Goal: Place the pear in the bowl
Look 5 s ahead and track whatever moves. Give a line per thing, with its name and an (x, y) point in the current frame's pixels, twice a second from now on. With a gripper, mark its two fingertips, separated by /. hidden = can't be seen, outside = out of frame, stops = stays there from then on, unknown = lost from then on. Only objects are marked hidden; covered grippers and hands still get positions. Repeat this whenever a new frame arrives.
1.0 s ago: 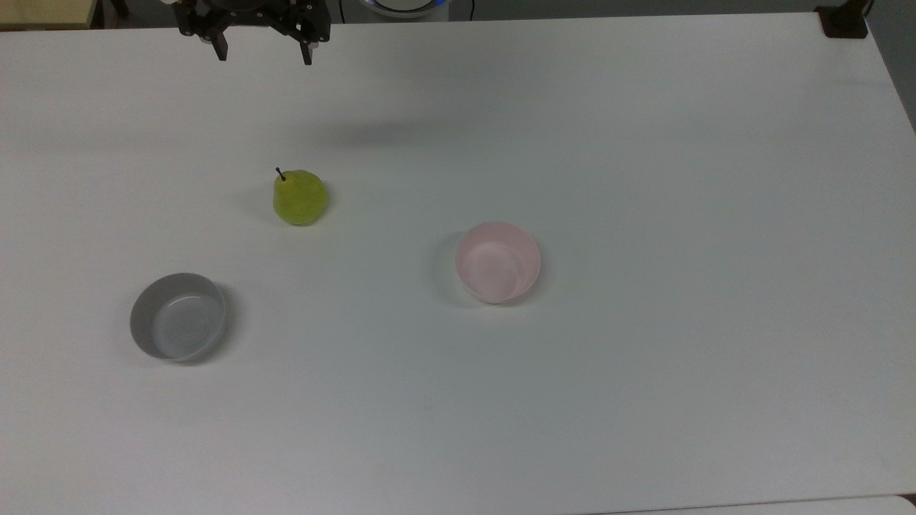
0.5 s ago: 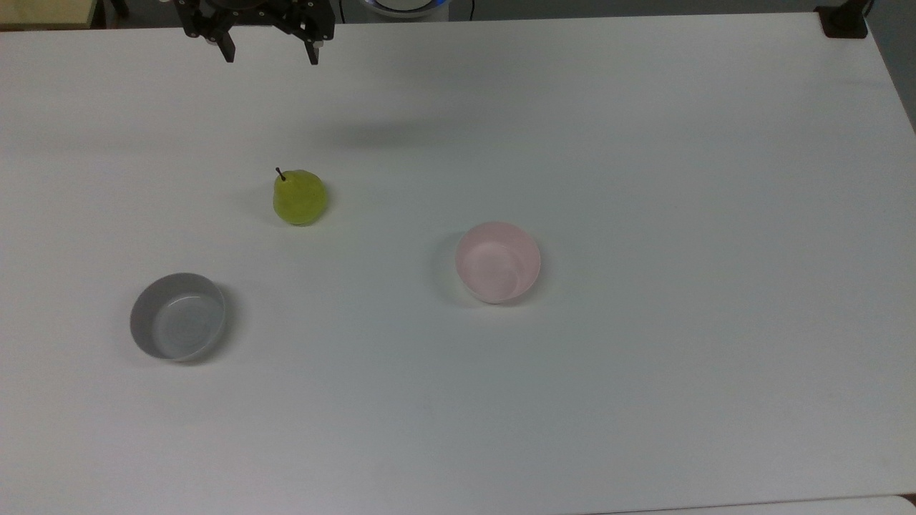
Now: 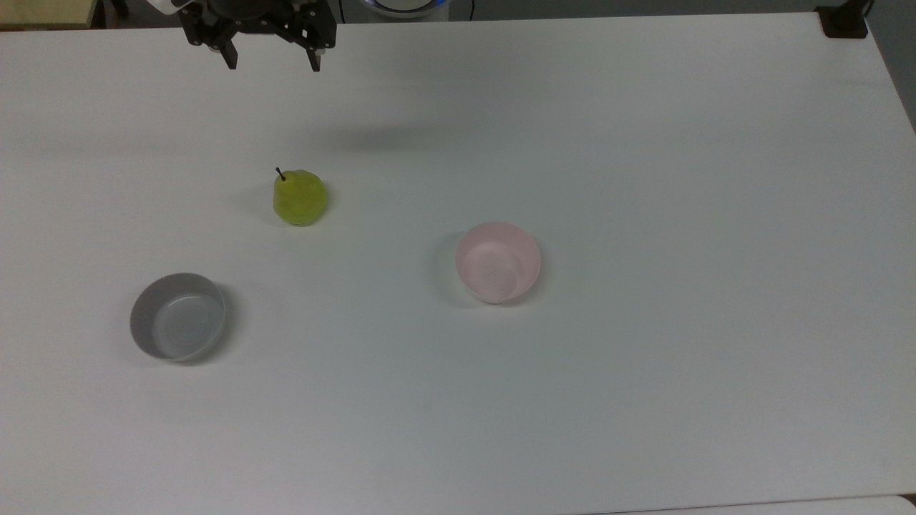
green pear: (301, 197) (301, 197) (301, 197) (301, 197) (301, 197) (301, 197) (303, 197) (298, 185) (313, 156) (413, 185) (482, 229)
black two-finger gripper: (233, 69)/(316, 72) (239, 74)/(322, 74) (243, 75)/(326, 76) (251, 104)/(332, 104) (257, 156)/(328, 157) (267, 188)/(328, 189) (277, 199)/(329, 199) (272, 187)/(326, 188) (282, 160)/(344, 156) (382, 189)/(444, 186) (454, 233)/(513, 232)

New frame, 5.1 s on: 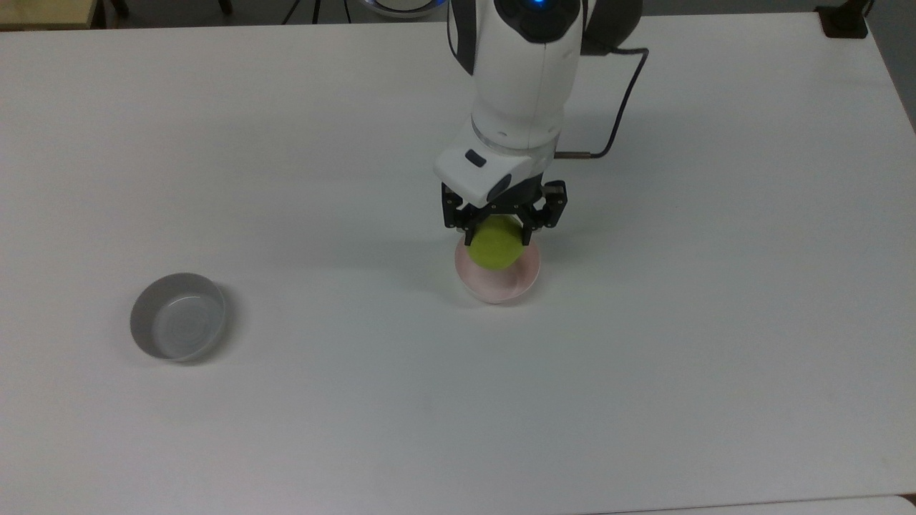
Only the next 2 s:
green pear: (495, 240) (496, 266) (499, 276) stops
black two-finger gripper: (467, 245)/(525, 245) (468, 267)/(525, 269) (467, 263)/(537, 266) (441, 233)/(517, 239) (343, 139)/(427, 145)

